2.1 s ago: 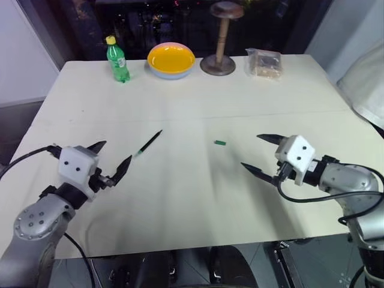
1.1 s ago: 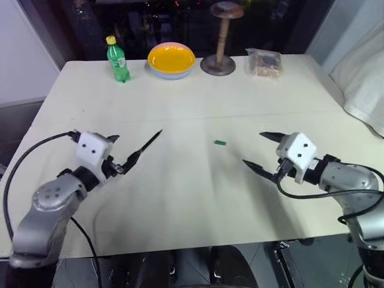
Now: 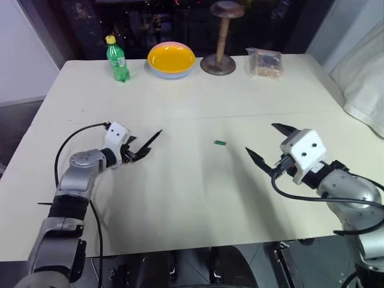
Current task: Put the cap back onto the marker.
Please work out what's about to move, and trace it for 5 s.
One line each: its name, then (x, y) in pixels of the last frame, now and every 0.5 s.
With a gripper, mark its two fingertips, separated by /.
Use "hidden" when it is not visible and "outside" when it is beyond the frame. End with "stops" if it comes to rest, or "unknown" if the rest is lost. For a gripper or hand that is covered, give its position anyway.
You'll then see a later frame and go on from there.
black marker: (148, 143) (150, 142) (152, 140) (154, 139) (148, 142) (148, 144) (156, 146) (165, 148) (171, 149) (174, 149) (176, 148)
green marker cap: (220, 143) (220, 143) (220, 143) (220, 143) (220, 143) (219, 142) (217, 142) (215, 141) (211, 142) (208, 144) (205, 144)
left gripper: (137, 137)/(152, 148) (141, 137)/(152, 146) (146, 139)/(152, 145) (151, 140)/(152, 143) (145, 143)/(147, 147) (145, 145)/(147, 148) (153, 146)/(155, 150) (160, 147)/(162, 151) (168, 148)/(169, 152) (170, 148)/(171, 152) (172, 148)/(173, 152)
right gripper: (271, 124)/(245, 147) (263, 126)/(241, 148) (253, 127)/(235, 149) (242, 129)/(230, 149) (230, 132)/(220, 151) (221, 135)/(213, 150) (216, 136)/(212, 147) (212, 138)/(211, 143) (207, 140)/(207, 144) (204, 141)/(204, 146) (201, 142)/(201, 147)

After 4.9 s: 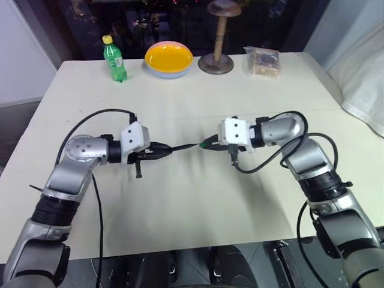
black marker: (176, 148) (176, 148) (177, 148) (179, 148) (179, 149) (179, 148) (178, 146) (174, 147) (169, 147) (147, 151) (128, 169)
green marker cap: (206, 145) (204, 144) (202, 144) (201, 144) (201, 146) (200, 146) (199, 144) (192, 142) (186, 140) (156, 139) (133, 157)
left gripper: (172, 148)/(173, 152) (172, 148)/(173, 152) (173, 147)/(174, 152) (175, 147)/(176, 151) (175, 148)/(176, 152) (175, 147)/(176, 151) (174, 145)/(175, 150) (169, 147)/(171, 151) (165, 149)/(166, 152) (143, 155)/(145, 158) (125, 175)/(129, 176)
right gripper: (202, 142)/(202, 147) (200, 141)/(201, 146) (199, 141)/(199, 147) (198, 142)/(198, 147) (198, 143)/(198, 149) (196, 144)/(196, 150) (196, 141)/(196, 149) (196, 140)/(196, 155) (195, 139)/(197, 160) (206, 147)/(204, 170) (210, 144)/(206, 168)

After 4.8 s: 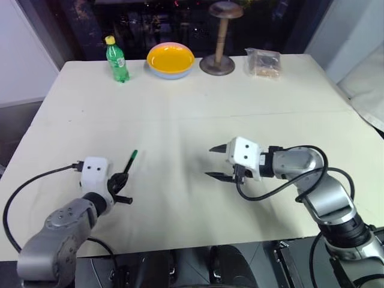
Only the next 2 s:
right gripper: (209, 150)/(205, 173) (212, 136)/(208, 160) (213, 138)/(210, 163) (214, 141)/(211, 166) (215, 142)/(212, 168)

